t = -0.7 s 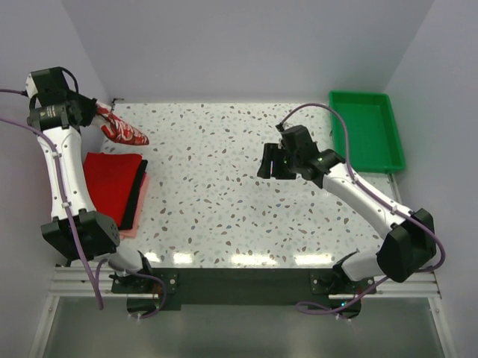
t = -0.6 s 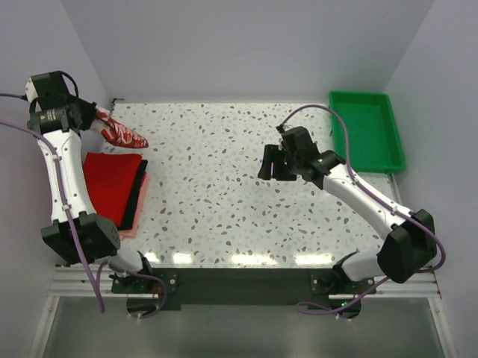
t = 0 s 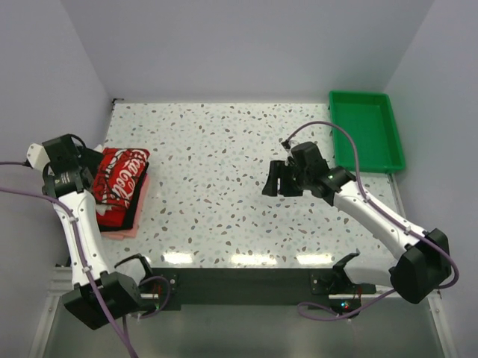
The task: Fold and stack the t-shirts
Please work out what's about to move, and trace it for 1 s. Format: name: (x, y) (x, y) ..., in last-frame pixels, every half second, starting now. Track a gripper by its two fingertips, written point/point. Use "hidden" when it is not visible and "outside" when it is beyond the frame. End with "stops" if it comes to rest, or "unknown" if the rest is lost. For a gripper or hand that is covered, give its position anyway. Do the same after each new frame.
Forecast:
red and white Coca-Cola t-shirt: (116, 179) (108, 179) (105, 179)
robot's left gripper: (85, 184)/(95, 159) (108, 168)/(124, 145) (200, 182)/(224, 177)
robot's right gripper: (263, 192)/(278, 192) (265, 190)/(280, 190) (274, 184)/(290, 184)

